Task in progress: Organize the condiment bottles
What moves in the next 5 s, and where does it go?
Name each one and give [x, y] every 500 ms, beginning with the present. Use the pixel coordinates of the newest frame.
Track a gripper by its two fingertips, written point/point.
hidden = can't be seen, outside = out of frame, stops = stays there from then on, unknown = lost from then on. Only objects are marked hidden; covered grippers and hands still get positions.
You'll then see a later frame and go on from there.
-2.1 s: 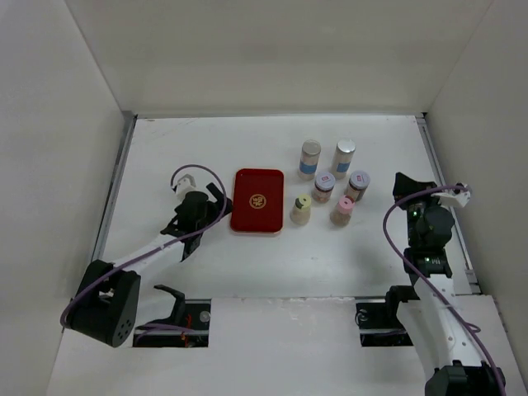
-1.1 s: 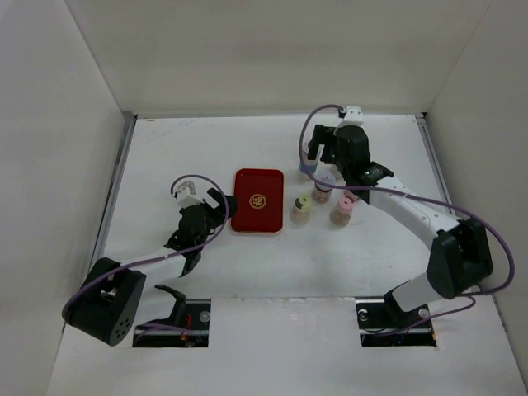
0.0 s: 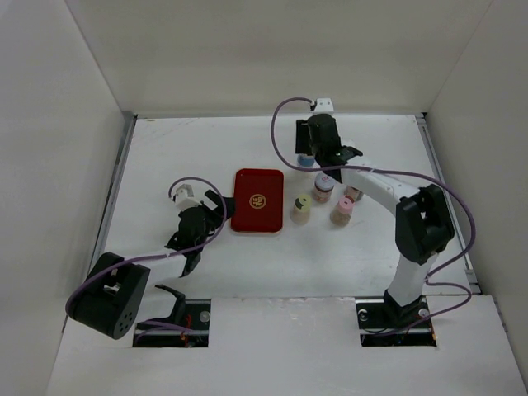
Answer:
tall blue-label bottle with grey lid: [307, 151] [261, 157] [247, 166] stops
yellow-capped shaker: [301, 210] [301, 210] [301, 210] [301, 210] [301, 210] [286, 196] [263, 189] [248, 196] stops
pink-capped shaker: [342, 211] [342, 211] [342, 211] [342, 211] [342, 211] hidden hidden [342, 211] [342, 211] [342, 211] [319, 208]
robot's left gripper: [214, 211]/[233, 199] [214, 212]/[232, 199] [214, 212]/[232, 199] [214, 213]/[232, 200] [215, 215]/[233, 201] [215, 215]/[234, 202] [215, 215]/[234, 202] [215, 215]/[233, 202] [214, 215]/[232, 202] [202, 217]/[218, 199] [202, 218]/[218, 200]
robot's right gripper: [299, 140]/[318, 139] [252, 140]/[270, 136] [239, 161]/[257, 155] [263, 154]/[288, 148] [289, 197]/[313, 195] [290, 195]/[306, 193] [249, 181]/[264, 178] [239, 192]/[260, 186] [311, 184]/[337, 187] [335, 198]/[359, 203] [323, 196]/[338, 198]

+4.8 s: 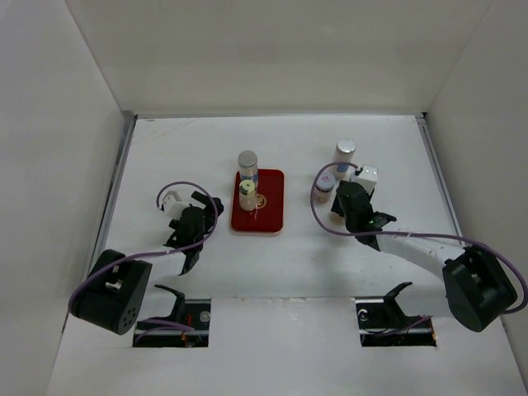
pink-capped shaker: [342, 211] [280, 201] [247, 213] [242, 216] stops
short jar with white lid: [323, 187] [323, 187] [323, 187] [323, 187] [323, 187] hidden hidden [273, 177] stops
robot's right gripper: [338, 198]/[352, 201] [275, 189]/[290, 188] [240, 204]/[254, 201] [237, 208]/[257, 203] [302, 174]/[328, 177] [313, 180]/[332, 182] [282, 169]/[301, 168] [262, 171]/[282, 169] [277, 153]/[299, 153] [342, 140]/[369, 146] [332, 140]/[354, 144]

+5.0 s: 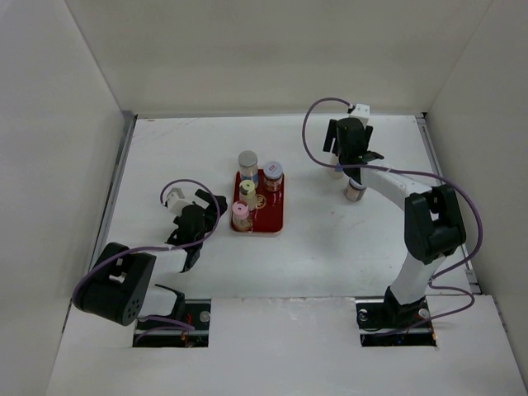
tall blue-label bottle with silver lid: [340, 159] [319, 169] [275, 187] [272, 188] stops
short jar with white lid: [357, 186] hidden [357, 186] [357, 186] [357, 186] [357, 186] [336, 196] [277, 212] [267, 213] stops
robot's right gripper: [332, 140]/[354, 144] [311, 150]/[330, 150] [263, 172]/[281, 168] [255, 174]/[277, 168] [311, 154]/[339, 157] [353, 174]/[374, 182] [326, 189]/[345, 192] [266, 202]/[285, 198] [257, 204]/[276, 201] [256, 196]/[283, 192] [326, 184]/[352, 192]

